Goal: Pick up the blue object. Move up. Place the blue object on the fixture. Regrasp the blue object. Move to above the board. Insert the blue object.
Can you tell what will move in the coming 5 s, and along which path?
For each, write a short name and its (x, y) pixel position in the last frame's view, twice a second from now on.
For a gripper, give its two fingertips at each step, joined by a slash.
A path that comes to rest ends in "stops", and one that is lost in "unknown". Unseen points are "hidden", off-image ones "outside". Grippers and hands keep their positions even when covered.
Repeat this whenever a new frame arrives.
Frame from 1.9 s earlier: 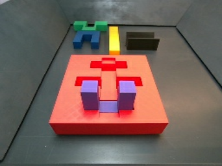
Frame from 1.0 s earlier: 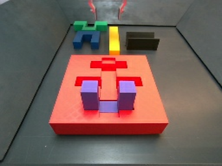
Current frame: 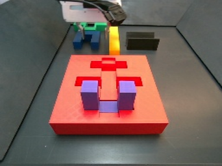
blue U-shaped block: (86, 40) (86, 40) (86, 40) (85, 40) (84, 40) (84, 39) (83, 39) (83, 27) (88, 19) (92, 6) (97, 4)
gripper: (105, 38)/(85, 38) (104, 41)/(84, 41) (103, 44)/(83, 44) (99, 44)/(86, 44) (98, 44)/(89, 44) (97, 44)/(88, 44) (97, 43)/(88, 43) (96, 32)/(86, 32) (103, 23)/(93, 22) (110, 7)/(98, 6) (115, 2)/(103, 3)

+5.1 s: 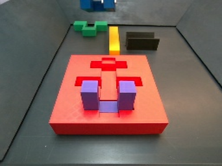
blue U-shaped block: (98, 4) (102, 4) (112, 6) (120, 8) (126, 11) (132, 13) (135, 16) (137, 20) (139, 24) (141, 28) (143, 30)
gripper: (115, 3)/(103, 3) (120, 2)/(108, 3) (130, 1)/(118, 3) (139, 1)/(127, 2) (147, 2)/(134, 3) (150, 9)/(138, 9) (153, 11)/(141, 11) (154, 15)/(143, 15) (155, 23)/(144, 23) (157, 24)/(146, 24) (159, 25)/(149, 25)

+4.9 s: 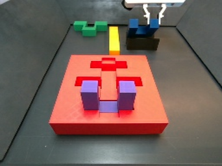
blue U-shaped block: (143, 29) (145, 33) (146, 33) (145, 35) stops
gripper: (159, 25)/(148, 25) (161, 28)/(151, 29) (162, 29)/(152, 30) (160, 31)/(150, 31) (166, 32)/(144, 32) (167, 32)/(145, 32) (169, 29)/(146, 29) (171, 24)/(148, 25) (171, 26)/(149, 26) (171, 27)/(149, 26) (171, 28)/(149, 27)

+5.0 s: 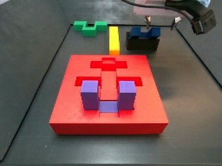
blue U-shaped block: (144, 35) (144, 35) (144, 35) (144, 35) (144, 35) (144, 35) (144, 35) (144, 35) (146, 35) (146, 35) (148, 26)
gripper: (171, 28)/(149, 27) (170, 28)/(147, 27) (169, 29)/(146, 28) (168, 31)/(146, 30) (168, 33)/(145, 32) (166, 35)/(144, 33) (167, 34)/(145, 33) (167, 34)/(145, 33) (160, 34)/(150, 33) stops

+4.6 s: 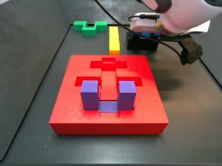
blue U-shaped block: (146, 35) (148, 23) (150, 12) hidden hidden hidden hidden hidden (98, 8) (105, 22) (113, 37)
gripper: (161, 34)/(151, 33) (160, 34)/(150, 33) (161, 29)/(151, 28) outside outside outside outside outside outside (143, 28)/(127, 27) (139, 39)/(125, 39)

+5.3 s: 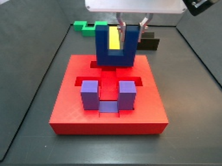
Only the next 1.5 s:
blue U-shaped block: (117, 46) (112, 47) (108, 49) (108, 54)
gripper: (138, 40)/(123, 40) (132, 39)/(117, 40) (130, 41)/(115, 42) (128, 50)/(114, 50)

